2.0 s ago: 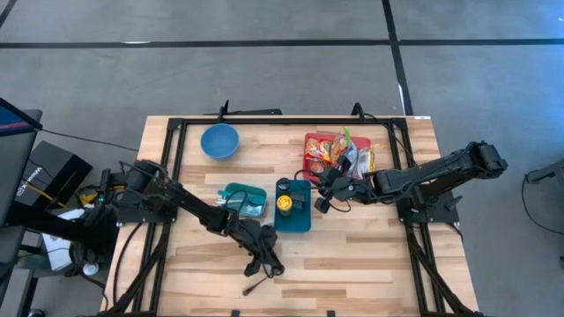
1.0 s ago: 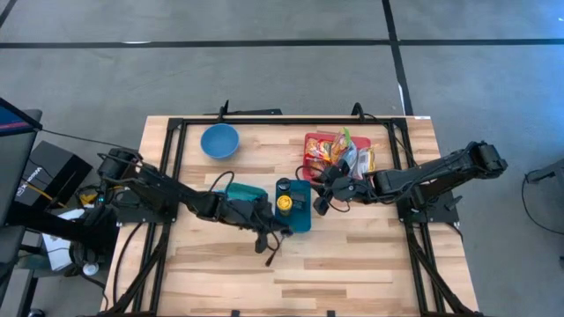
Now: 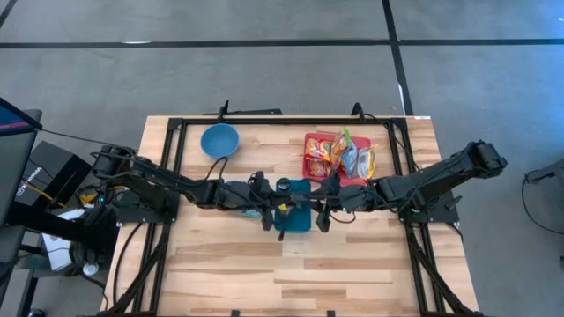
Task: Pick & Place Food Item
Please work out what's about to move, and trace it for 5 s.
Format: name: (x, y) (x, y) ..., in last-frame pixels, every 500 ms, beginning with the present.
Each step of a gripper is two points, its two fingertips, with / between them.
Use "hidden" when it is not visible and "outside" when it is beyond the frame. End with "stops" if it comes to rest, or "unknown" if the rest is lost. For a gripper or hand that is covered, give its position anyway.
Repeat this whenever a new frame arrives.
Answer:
black spoon: (287, 219) (288, 219) (288, 219) (288, 219) (289, 219) (289, 216) (294, 200) (298, 188) (301, 180) (297, 162) (283, 148)
robot's left gripper: (290, 198)/(290, 198) (291, 198)/(291, 198) (291, 198)/(291, 198) (291, 197)/(291, 197) (291, 197)/(291, 197) (288, 190)/(290, 198) (281, 189)/(283, 196) (279, 187)/(280, 192) (279, 186)/(280, 192) (273, 180)/(275, 186) (269, 182)/(272, 187)
robot's right gripper: (302, 202)/(303, 197) (294, 203)/(296, 198) (293, 203)/(294, 199) (293, 201)/(293, 200) (293, 200)/(293, 200) (293, 199)/(293, 199) (302, 186)/(302, 186) (313, 170)/(313, 170) (316, 168)/(316, 168) (313, 149)/(313, 149) (295, 138)/(295, 138)

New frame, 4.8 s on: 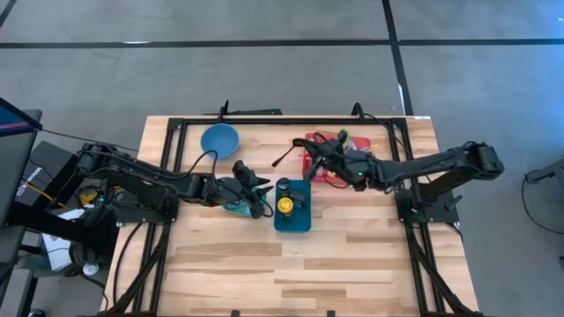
black spoon: (288, 151) (274, 142) (283, 146) (290, 148) (291, 147) (291, 145) (284, 145) (277, 146) (272, 148) (267, 151) (265, 153)
robot's left gripper: (271, 181)/(273, 186) (267, 183)/(270, 188) (263, 186)/(266, 190) (261, 173)/(265, 177) (258, 157)/(262, 160) (250, 159)/(251, 163) (249, 159)/(250, 163) (248, 159)/(249, 163) (248, 161)/(249, 165) (249, 163)/(249, 167) (254, 165)/(255, 168)
robot's right gripper: (303, 141)/(303, 141) (290, 133)/(290, 133) (291, 135)/(291, 135) (309, 141)/(309, 141) (314, 139)/(314, 139) (314, 138)/(314, 138) (306, 135)/(306, 135) (299, 136)/(299, 136) (293, 138)/(293, 138) (291, 139)/(291, 139) (283, 142)/(283, 142)

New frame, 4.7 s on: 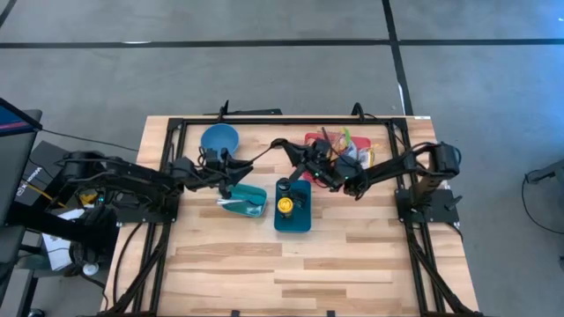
black spoon: (264, 152) (266, 154) (268, 156) (268, 155) (269, 153) (269, 152) (269, 153) (267, 152) (264, 152) (261, 159) (257, 172)
robot's left gripper: (253, 163)/(253, 168) (255, 165)/(255, 168) (254, 164)/(254, 166) (254, 164)/(254, 165) (254, 163)/(254, 165) (254, 163)/(254, 163) (254, 163)/(254, 163) (254, 163)/(254, 163) (249, 159)/(249, 159) (244, 164)/(244, 164) (242, 177)/(242, 177)
robot's right gripper: (284, 141)/(284, 141) (286, 143)/(286, 143) (287, 145)/(287, 145) (289, 144)/(289, 144) (289, 143)/(289, 143) (289, 143)/(289, 143) (287, 145)/(288, 144) (286, 148)/(288, 145) (291, 150)/(293, 147) (298, 152)/(301, 149) (298, 155)/(300, 151)

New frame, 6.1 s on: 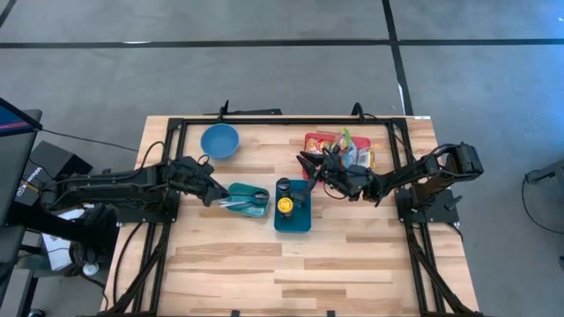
black spoon: (243, 195) (241, 197) (238, 200) (239, 204) (239, 206) (239, 207) (239, 209) (239, 211) (241, 206) stops
robot's left gripper: (229, 196)/(229, 196) (225, 199)/(225, 199) (225, 199)/(225, 199) (224, 200)/(225, 201) (225, 198)/(227, 199) (224, 203)/(225, 205) (221, 209)/(223, 212) (219, 212)/(221, 215) (229, 194)/(230, 196) (225, 192)/(227, 194) (224, 182)/(228, 184)

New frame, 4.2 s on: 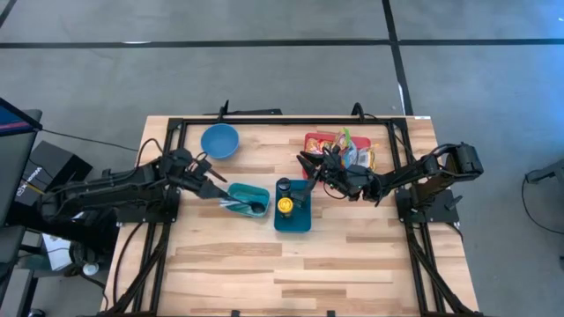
robot's left gripper: (227, 194)/(228, 196) (224, 188)/(227, 190) (227, 166)/(230, 170) (227, 139)/(228, 146) (246, 151)/(247, 158) (239, 138)/(239, 138) (229, 125)/(229, 125) (232, 127)/(232, 127) (226, 109)/(226, 109) (204, 100)/(204, 100) (197, 105)/(197, 106)
robot's right gripper: (297, 156)/(300, 153) (297, 156)/(300, 153) (297, 156)/(300, 153) (298, 152)/(301, 149) (295, 145)/(296, 144) (304, 139)/(304, 139) (319, 131)/(319, 131) (316, 134)/(316, 134) (330, 107)/(330, 107) (350, 96)/(350, 96) (373, 89)/(373, 89)

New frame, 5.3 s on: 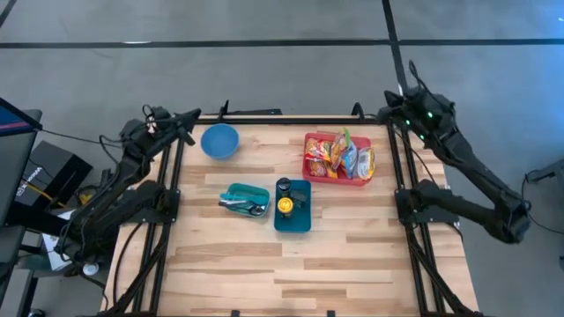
robot's left gripper: (201, 110)/(201, 110) (197, 115)/(197, 115) (200, 125)/(200, 125) (196, 127)/(196, 127) (192, 131)/(192, 131) (188, 136)/(188, 136) (194, 133)/(194, 133) (204, 139)/(204, 139) (204, 136)/(204, 136) stops
robot's right gripper: (384, 92)/(384, 92) (388, 105)/(388, 105) (382, 119)/(382, 119) (395, 122)/(395, 122) (403, 125)/(403, 125) (391, 124)/(391, 124) (381, 128)/(381, 128) (373, 137)/(373, 137) stops

